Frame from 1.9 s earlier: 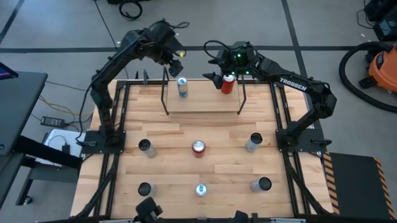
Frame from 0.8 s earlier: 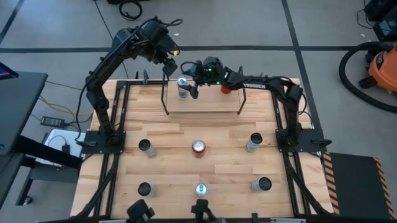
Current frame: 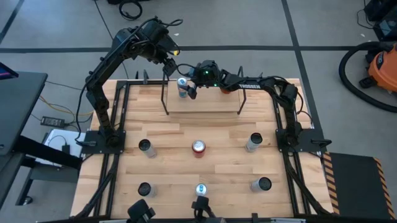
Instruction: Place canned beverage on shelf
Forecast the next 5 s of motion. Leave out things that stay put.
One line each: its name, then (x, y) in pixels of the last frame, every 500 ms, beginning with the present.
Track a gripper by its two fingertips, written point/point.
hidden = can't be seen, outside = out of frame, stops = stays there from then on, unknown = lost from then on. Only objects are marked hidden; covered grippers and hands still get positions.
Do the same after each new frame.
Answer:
slim blue and silver can: (182, 87) (182, 87) (190, 85) (197, 83) (206, 82) (210, 81) stops
robot's right gripper: (180, 87)/(184, 75) (181, 87)/(184, 77) (185, 85)/(187, 78) (193, 81)/(195, 74) (206, 80)/(209, 72) (208, 79)/(212, 73) (207, 81)/(211, 74) (209, 82)/(212, 75) (210, 82)/(214, 74) (210, 84)/(214, 74) (210, 77)/(215, 67)

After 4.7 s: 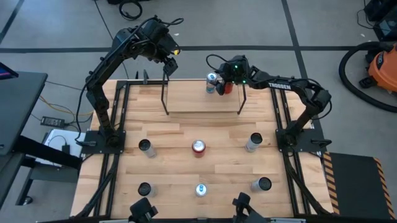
robot's right gripper: (209, 82)/(214, 72) (212, 72)/(218, 62) (212, 71)/(219, 62) (208, 72)/(215, 65) (208, 78)/(215, 71) (207, 80)/(214, 72) (209, 82)/(215, 74) (211, 82)/(215, 74) (214, 83)/(216, 75) (213, 86)/(213, 78) (212, 85)/(212, 77)

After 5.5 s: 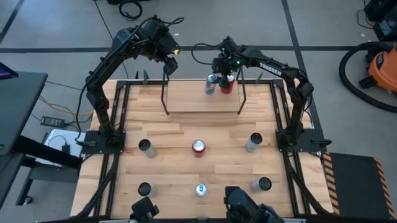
robot's left gripper: (170, 54)/(177, 64) (170, 54)/(177, 64) (170, 54)/(177, 64) (170, 54)/(177, 64) (171, 53)/(177, 63) (171, 53)/(177, 63) (171, 53)/(177, 63) (171, 53)/(177, 63) (170, 55)/(176, 65) (173, 66)/(179, 76) (175, 87)/(180, 97)
robot's right gripper: (212, 83)/(212, 75) (213, 85)/(213, 76) (212, 85)/(212, 76) (212, 84)/(213, 75) (211, 86)/(211, 77) (212, 83)/(213, 74) (211, 82)/(212, 72) (211, 77)/(213, 67) (213, 88)/(214, 77) (216, 95)/(217, 84) (222, 104)/(223, 93)

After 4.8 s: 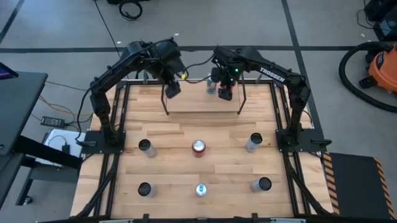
robot's left gripper: (175, 81)/(180, 91) (172, 90)/(176, 102) (148, 103)/(154, 113) (141, 116)/(148, 124) (143, 129)/(151, 136) (141, 139)/(152, 141) (141, 144)/(153, 145) stops
robot's right gripper: (219, 98)/(221, 88) (220, 111)/(221, 100) (221, 119)/(220, 107) (229, 121)/(230, 109) (230, 122)/(231, 111) (229, 124)/(231, 113) (231, 127)/(232, 116) (234, 131)/(233, 119) stops

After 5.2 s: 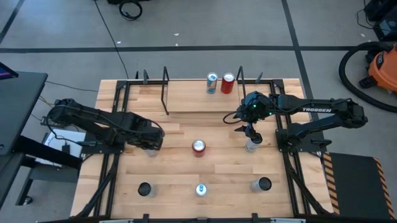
silver can with black top: (148, 147) (151, 141) (158, 132) (168, 119) (178, 94) (181, 89) (183, 89) (185, 90) (184, 92) stops
robot's left gripper: (142, 144)/(152, 146) (146, 136)/(154, 141) (151, 125)/(158, 132) (160, 111)/(165, 119) (166, 85)/(170, 94) (177, 76)/(179, 85) (183, 73)/(183, 83) (181, 79)/(181, 88) (180, 82)/(181, 90) stops
robot's right gripper: (234, 131)/(233, 119) (233, 130)/(232, 118) (231, 129)/(230, 117) (230, 128)/(230, 116) (230, 126)/(231, 114) stops

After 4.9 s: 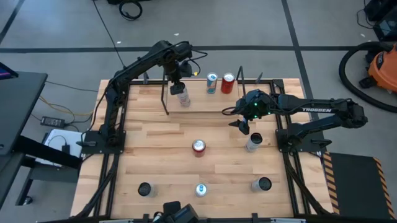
robot's left gripper: (179, 84)/(180, 93) (181, 85)/(182, 94) (181, 84)/(182, 93) (181, 78)/(183, 89) (178, 76)/(179, 87) (177, 77)/(179, 88) (169, 74)/(172, 86) (168, 76)/(170, 88) (160, 81)/(162, 94) (150, 91)/(153, 102) (147, 92)/(150, 103)
robot's right gripper: (229, 125)/(230, 114) (229, 125)/(230, 114) (228, 125)/(230, 114) (226, 123)/(227, 112) (223, 127)/(222, 116) (220, 118)/(221, 107) (217, 110)/(218, 97) (203, 100)/(204, 86) (189, 92)/(189, 80) (184, 90)/(185, 79) (183, 92)/(184, 81)

